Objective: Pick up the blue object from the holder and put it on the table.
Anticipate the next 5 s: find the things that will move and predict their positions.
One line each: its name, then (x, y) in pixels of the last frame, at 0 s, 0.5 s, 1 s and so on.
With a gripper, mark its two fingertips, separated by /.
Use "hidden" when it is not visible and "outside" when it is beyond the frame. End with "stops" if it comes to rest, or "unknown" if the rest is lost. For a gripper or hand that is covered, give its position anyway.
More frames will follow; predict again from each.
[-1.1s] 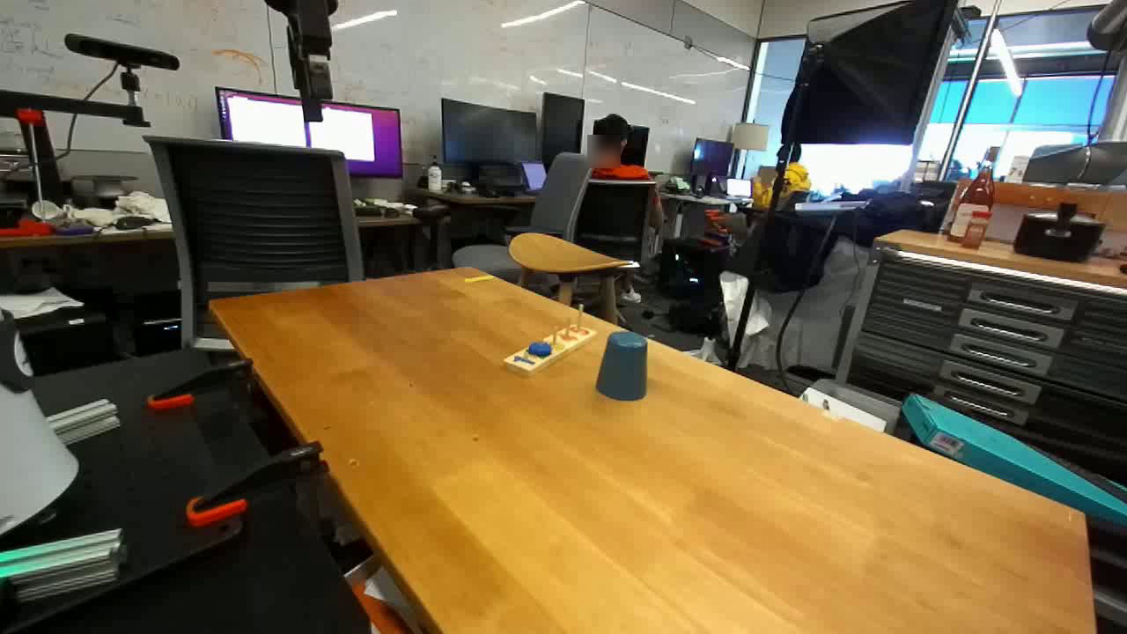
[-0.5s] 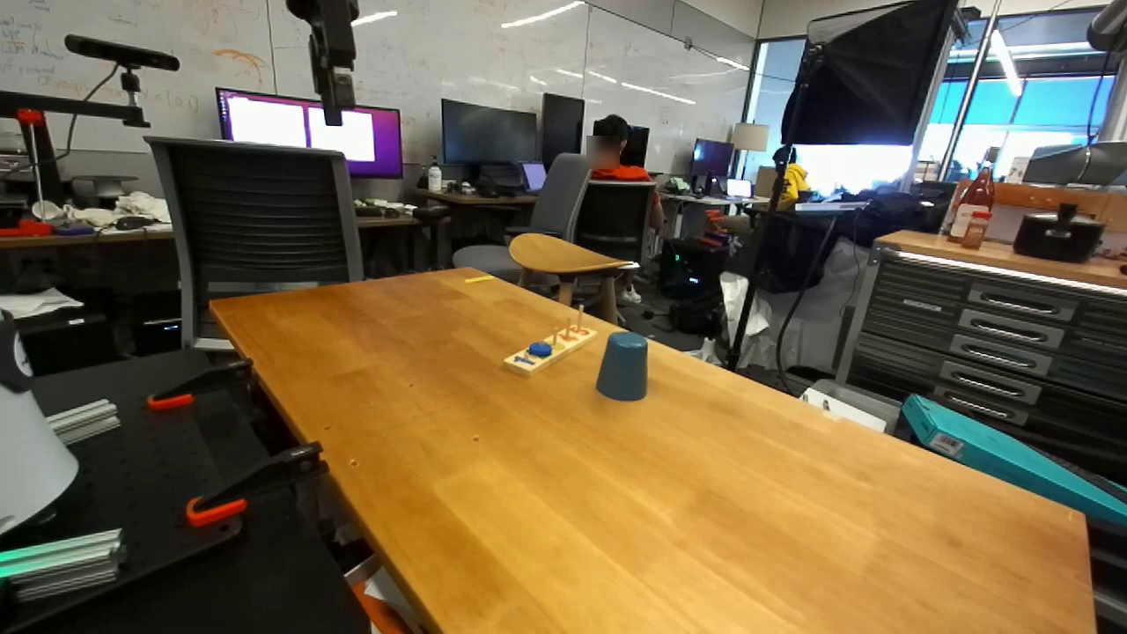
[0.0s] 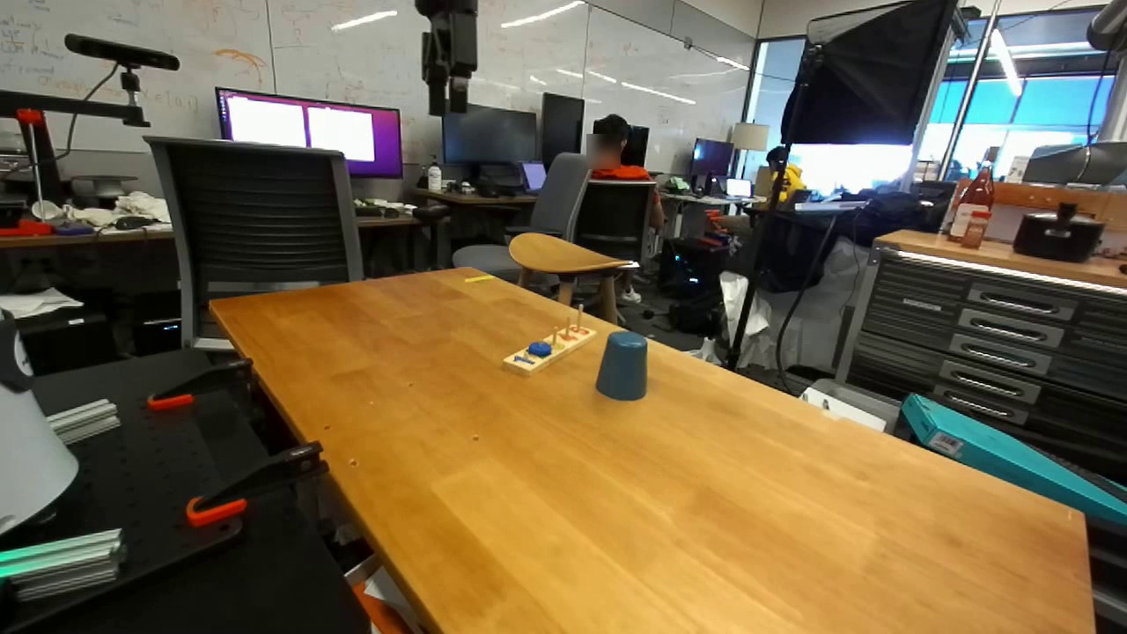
gripper: (460, 113)/(441, 116) (506, 139)/(485, 139) (524, 163)/(505, 159) (533, 232)/(518, 220) (530, 285)/(520, 269) (533, 309)/(526, 293) (547, 321)/(542, 305) (547, 345)/(545, 328) (543, 354)/(544, 336) (546, 358)/(547, 343) (549, 351)/(551, 342)

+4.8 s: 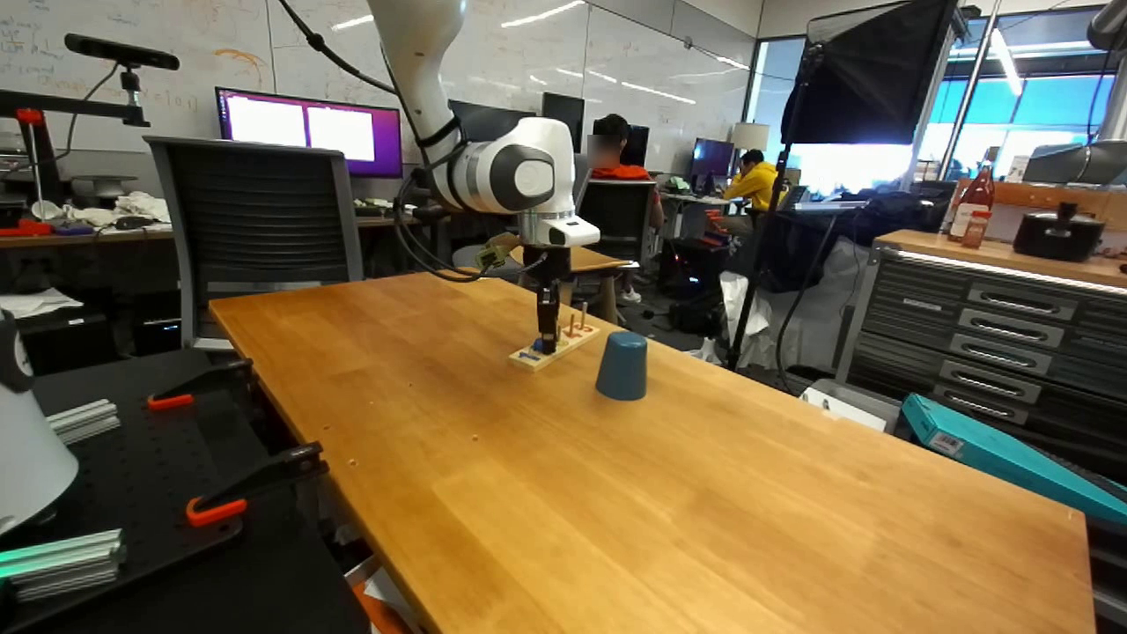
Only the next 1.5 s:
blue round piece: (544, 345) (563, 325) (582, 304) (581, 337)
gripper: (549, 352)/(551, 343) (554, 332)/(556, 323) (591, 299)/(593, 291) (591, 347)/(594, 339)

